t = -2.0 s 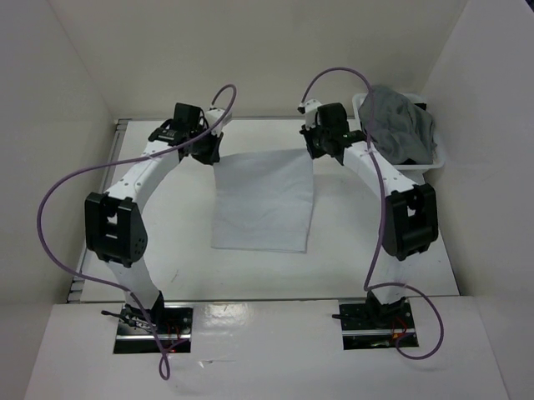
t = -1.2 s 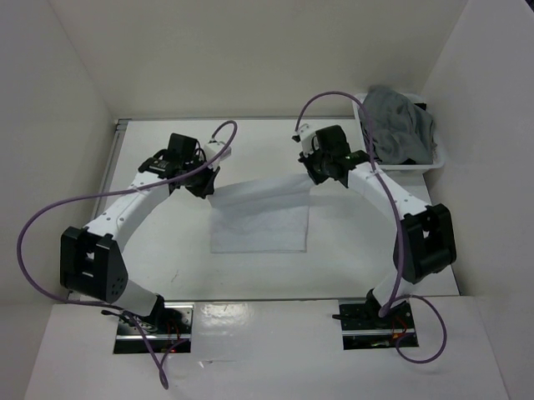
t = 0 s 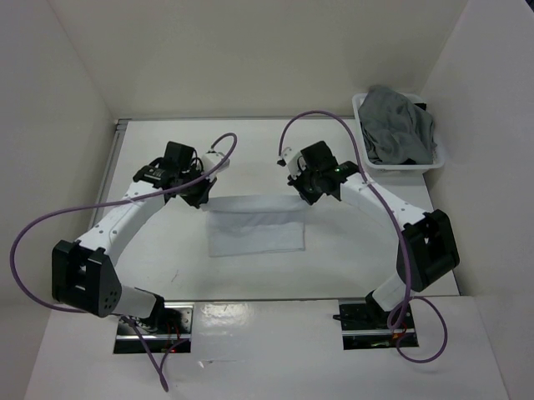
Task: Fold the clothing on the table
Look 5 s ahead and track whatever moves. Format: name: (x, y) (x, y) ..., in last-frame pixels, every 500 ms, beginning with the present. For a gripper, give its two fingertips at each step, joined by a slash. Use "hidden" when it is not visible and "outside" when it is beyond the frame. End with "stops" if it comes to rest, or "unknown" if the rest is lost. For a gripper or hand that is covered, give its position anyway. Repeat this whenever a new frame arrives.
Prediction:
white cloth: (256, 225) (255, 229) (253, 229) (252, 230) (251, 229) (251, 226) (250, 222) (249, 217) stops
robot's left gripper: (207, 200)/(207, 200) (206, 210)/(207, 210) (202, 215)/(207, 222) (200, 214)/(205, 221) (203, 214)/(208, 219) (207, 215)/(211, 219) (205, 217)/(209, 221) (200, 215)/(206, 219) (190, 205)/(205, 215) (192, 209)/(203, 217) (198, 213)/(205, 218)
robot's right gripper: (302, 197)/(302, 197) (299, 205)/(299, 205) (298, 220)/(303, 211) (298, 223)/(305, 212) (296, 233)/(310, 215) (300, 233)/(317, 214) (297, 211)/(315, 193) (294, 197)/(312, 180) (294, 197)/(313, 179) (293, 201)/(313, 184) (294, 202)/(313, 185)

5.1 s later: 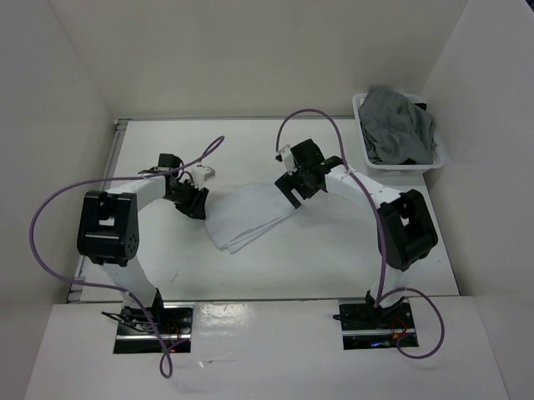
white cloth: (249, 216) (252, 213) (252, 212) (252, 212) (252, 212) (252, 212) (252, 213) (247, 215) (243, 219) (241, 218) (238, 220)
robot's right gripper: (294, 202)/(313, 185) (304, 196)/(324, 182) (296, 199)/(310, 188) (293, 199)/(304, 190) (294, 197)/(299, 193) (291, 196)/(291, 196) (294, 193)/(294, 193) (279, 192)/(279, 192) (267, 199)/(267, 199) (257, 196)/(257, 196) (250, 198)/(250, 198)

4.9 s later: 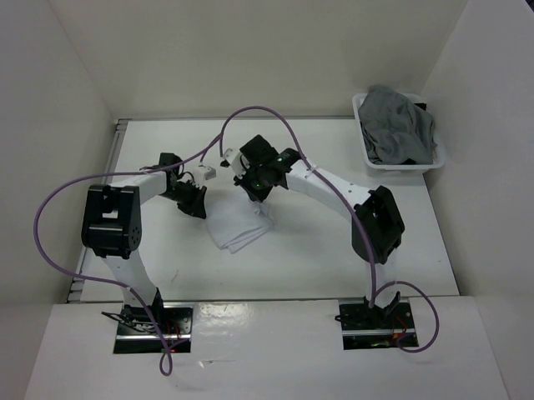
white cloth: (239, 220) (237, 221) (236, 222) (237, 224) (237, 227) (237, 228) (235, 226) (229, 221) stops
robot's left gripper: (206, 217)/(206, 217) (206, 217)/(206, 217) (206, 217)/(206, 217) (209, 217)/(209, 217) (209, 217)/(209, 217) (210, 218)/(210, 218) (208, 218)/(208, 218) (168, 188)/(181, 195) (199, 179)/(206, 182) (213, 197)/(216, 197) (217, 209)/(221, 209)
robot's right gripper: (251, 199)/(251, 199) (242, 206)/(242, 206) (237, 209)/(237, 209) (234, 213)/(234, 213) (230, 221)/(230, 221) (227, 225)/(228, 222) (225, 232)/(230, 217) (296, 181)/(317, 162) (313, 196)/(337, 179) (310, 199)/(333, 181) (309, 199)/(331, 182)

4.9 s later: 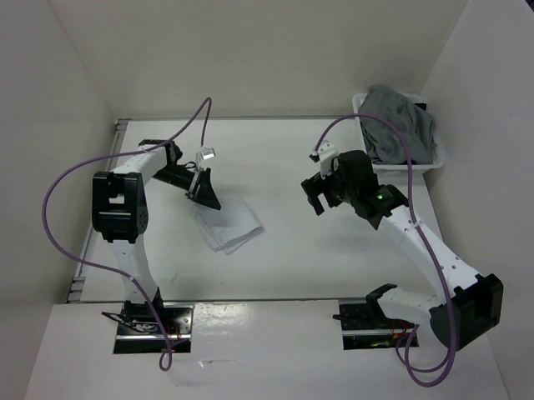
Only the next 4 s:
robot's left gripper: (216, 207)/(221, 207) (217, 222)/(222, 220) (210, 188)/(216, 194) (127, 169)/(161, 174) (124, 192)/(154, 190) (118, 189)/(150, 188) stops
robot's right gripper: (309, 199)/(332, 182) (308, 200)/(331, 182) (312, 198)/(336, 180) (377, 170)/(413, 168) (385, 180)/(420, 183) stops

